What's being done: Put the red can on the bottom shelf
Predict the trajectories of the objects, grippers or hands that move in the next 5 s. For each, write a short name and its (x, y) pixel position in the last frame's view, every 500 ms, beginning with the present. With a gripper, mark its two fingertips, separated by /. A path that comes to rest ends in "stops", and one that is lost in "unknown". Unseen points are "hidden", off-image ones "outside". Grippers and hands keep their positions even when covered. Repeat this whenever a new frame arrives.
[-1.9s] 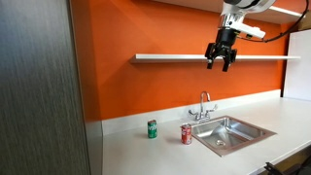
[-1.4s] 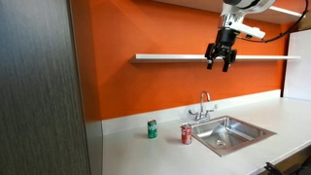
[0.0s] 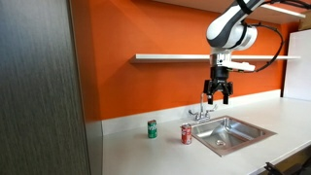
gripper: (225, 104)/(212, 104) (224, 109)/(212, 110) (216, 114)/(204, 116) (212, 122)/(201, 125) (206, 127)/(195, 130) (205, 134)/(194, 138) (199, 136)/(187, 140) (196, 134)/(185, 138) (194, 132)/(183, 136) (193, 130)/(182, 134) (192, 130)/(181, 133)

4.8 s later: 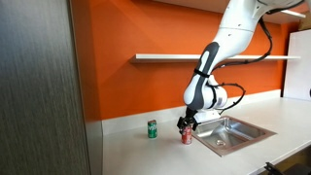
red soda can: (187, 134) (186, 134) (186, 134) (186, 131) (189, 124) (192, 116) (195, 97) (193, 71) (188, 51) (184, 38) (179, 33)
gripper: (193, 130)/(181, 134) (190, 130)/(181, 133) (188, 130)/(181, 133) (189, 130)/(182, 132) (193, 127)/(185, 129) (196, 118)/(188, 120) (199, 95)/(190, 96) (198, 67)/(188, 68) (193, 46)/(183, 46) (189, 33)/(179, 33) (184, 30)/(175, 30)

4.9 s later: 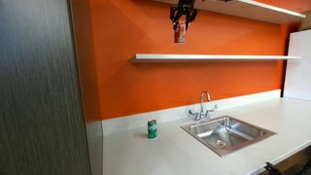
red soda can: (180, 32) (177, 37) (176, 42) (175, 43) (174, 45) (173, 46) stops
gripper: (184, 30)/(175, 30) (181, 34)/(172, 35) (180, 39)/(172, 40) (179, 41)/(171, 42) (178, 43)/(170, 43) (177, 44)/(169, 45) (176, 45)/(168, 45) (179, 44)/(167, 45) (180, 45)/(168, 45) (180, 44)/(168, 45) (182, 42)/(170, 43)

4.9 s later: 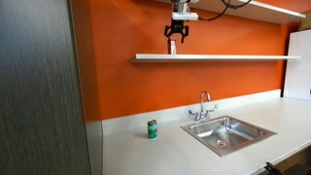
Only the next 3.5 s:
gripper: (182, 43)/(169, 43) (185, 40)/(172, 40) (192, 38)/(178, 38) (202, 49)/(186, 49) (211, 68)/(194, 69) (213, 74)/(197, 75) stops

